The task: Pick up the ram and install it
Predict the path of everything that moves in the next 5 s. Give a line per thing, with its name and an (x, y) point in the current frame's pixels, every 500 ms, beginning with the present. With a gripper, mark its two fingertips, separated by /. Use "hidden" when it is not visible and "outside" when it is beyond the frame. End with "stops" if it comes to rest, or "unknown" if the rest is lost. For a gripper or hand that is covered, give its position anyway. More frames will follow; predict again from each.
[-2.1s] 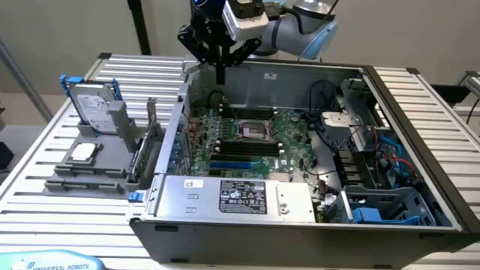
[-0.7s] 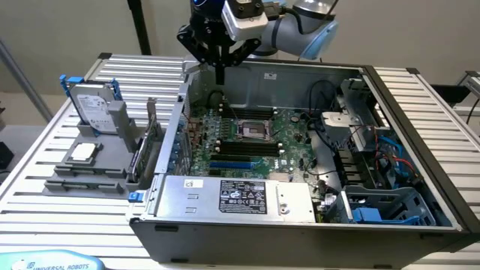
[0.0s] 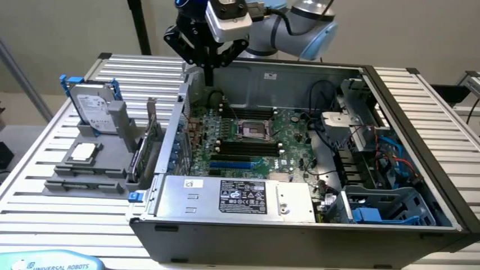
gripper: (212, 82)/(212, 82) (199, 83)/(198, 83) (186, 84)/(185, 84) (172, 85)/(172, 85) (159, 85)/(159, 85) (146, 86)/(145, 86) (132, 87)/(132, 87) (119, 88)/(119, 88) (106, 89)/(105, 89) (92, 90)/(92, 90) (79, 91)/(78, 91)

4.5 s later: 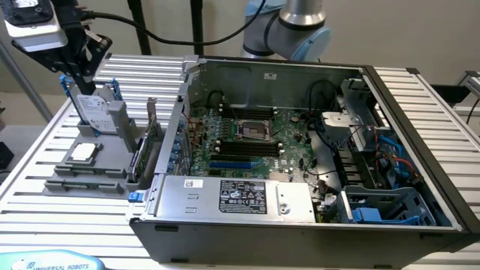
gripper: (92, 90)/(92, 90) (79, 91)/(78, 91) (68, 93)/(67, 93) (61, 94)/(61, 94) (61, 94)/(61, 94) (61, 94)/(61, 94) (61, 95)/(60, 94) (58, 96)/(58, 95) (56, 97)/(56, 96) stops

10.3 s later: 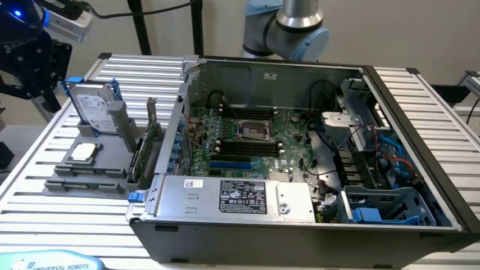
gripper: (54, 108)/(54, 108) (54, 109)/(54, 109) (55, 110)/(55, 111) (57, 113)/(57, 114) (59, 116)/(59, 116) (57, 123)/(57, 123) (57, 129)/(51, 135) (59, 133)/(51, 142) (60, 138)/(53, 148) (62, 142)/(55, 152) (65, 146)/(58, 156)

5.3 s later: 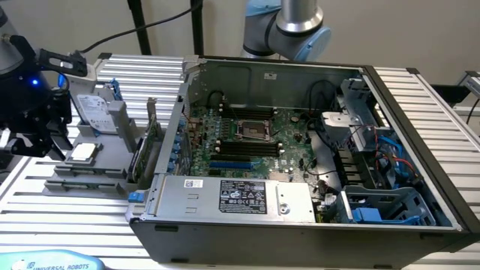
gripper: (66, 148)/(59, 158) (68, 151)/(61, 161) (70, 155)/(64, 164) (73, 158)/(66, 167) (75, 161)/(69, 170) (77, 164)/(71, 174) (79, 167)/(73, 176) (81, 170)/(76, 179) (83, 172)/(78, 182) (84, 175)/(79, 185) (86, 178)/(81, 187)

